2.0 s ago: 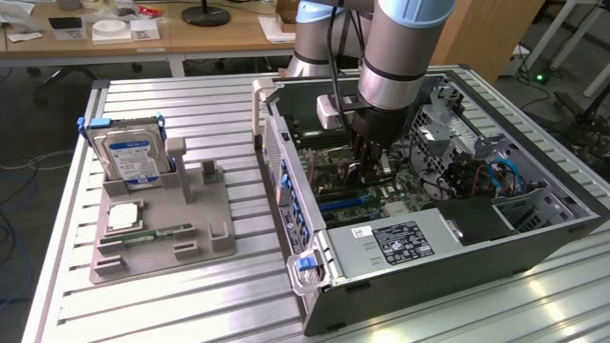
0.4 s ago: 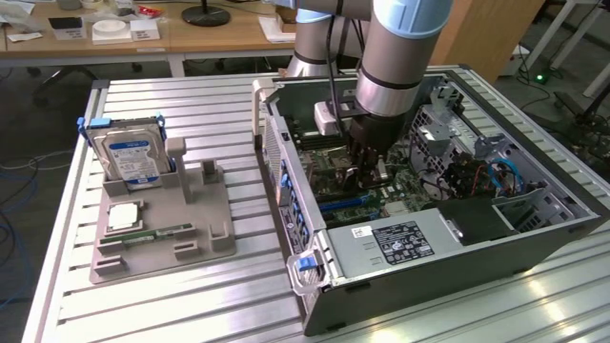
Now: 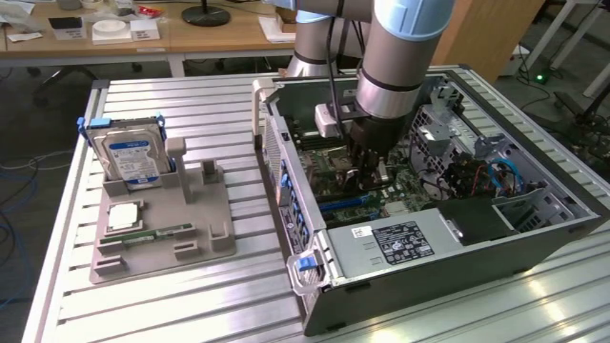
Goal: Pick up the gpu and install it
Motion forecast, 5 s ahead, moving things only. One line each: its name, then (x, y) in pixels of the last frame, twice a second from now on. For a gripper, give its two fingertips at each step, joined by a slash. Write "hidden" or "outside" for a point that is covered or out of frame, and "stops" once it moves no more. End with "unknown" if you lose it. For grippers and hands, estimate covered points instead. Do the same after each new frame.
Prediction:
gripper: (356, 184)/(359, 192) (355, 186)/(359, 194) (354, 187)/(357, 196) (353, 189)/(357, 197) (352, 190)/(355, 198) (350, 191)/(354, 199) stops

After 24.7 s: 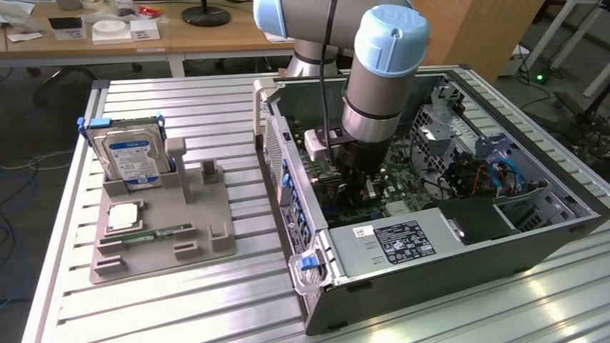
gripper: (346, 197)/(350, 206) (346, 194)/(351, 205) (348, 189)/(353, 200) (351, 183)/(356, 195) (353, 178)/(359, 189) (355, 176)/(360, 187) (356, 173)/(361, 184) (356, 173)/(361, 183) (358, 178)/(359, 179) stops

